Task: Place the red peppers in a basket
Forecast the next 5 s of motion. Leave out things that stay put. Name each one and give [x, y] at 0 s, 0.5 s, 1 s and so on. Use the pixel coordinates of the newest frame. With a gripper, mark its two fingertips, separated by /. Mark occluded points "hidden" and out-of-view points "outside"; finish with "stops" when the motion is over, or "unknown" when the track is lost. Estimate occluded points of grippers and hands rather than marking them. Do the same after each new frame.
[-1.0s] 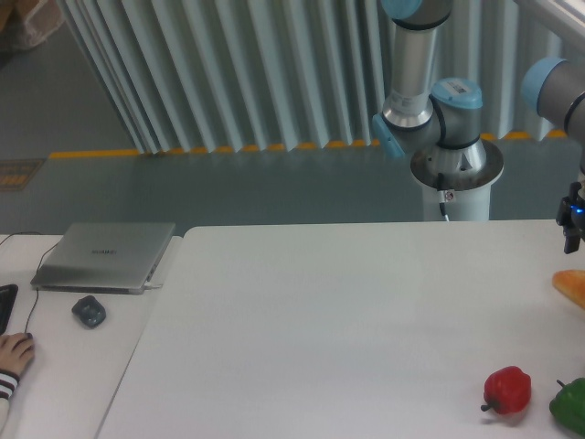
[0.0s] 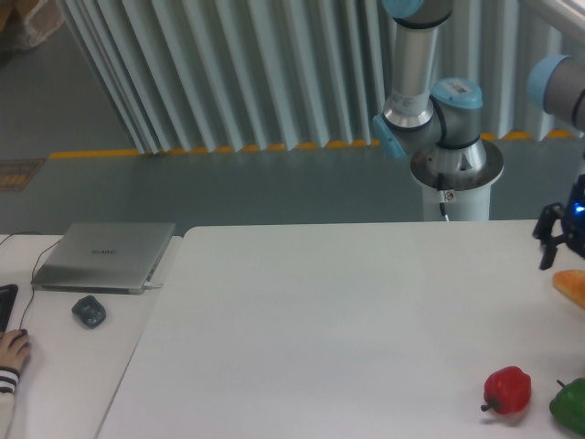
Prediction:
red bell pepper: [507, 391] [507, 391] [507, 391] [507, 391] [507, 391] [509, 387] [520, 368] hidden hidden hidden hidden
gripper: outside/[554, 266] [529, 332]/[484, 299] [517, 374]/[470, 341] [533, 389]/[485, 355] [541, 398]/[493, 365] [530, 403]/[497, 380] [516, 379]/[516, 379] outside outside outside outside

